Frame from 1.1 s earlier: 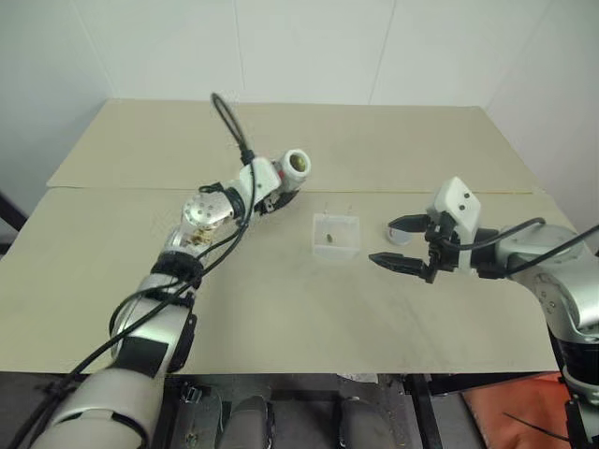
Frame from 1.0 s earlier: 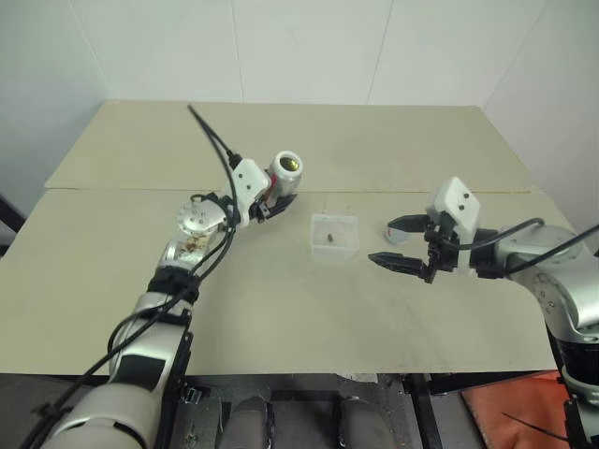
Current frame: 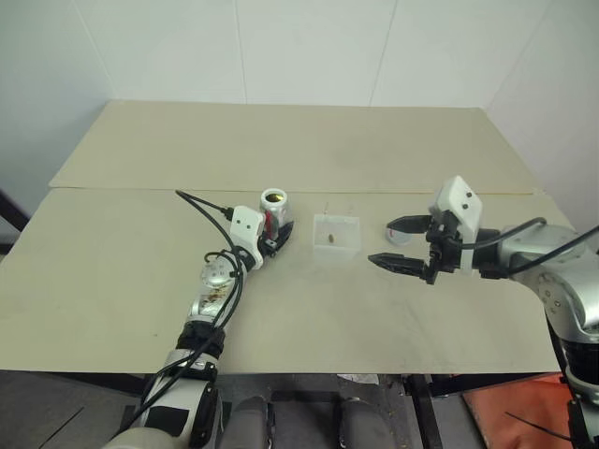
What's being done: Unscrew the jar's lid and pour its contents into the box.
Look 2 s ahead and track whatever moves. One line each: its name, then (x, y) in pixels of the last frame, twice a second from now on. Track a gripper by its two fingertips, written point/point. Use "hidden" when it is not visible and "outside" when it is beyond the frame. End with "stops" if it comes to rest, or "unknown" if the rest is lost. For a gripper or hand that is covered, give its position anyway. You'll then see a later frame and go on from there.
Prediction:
left gripper: (269, 210)/(294, 222) (263, 213)/(294, 229) (257, 221)/(284, 242) (245, 227)/(261, 265) (240, 225)/(246, 272)
right gripper: (387, 225)/(368, 257) (386, 225)/(367, 258) (386, 227)/(368, 260) (392, 233)/(373, 266) (402, 234)/(383, 268)

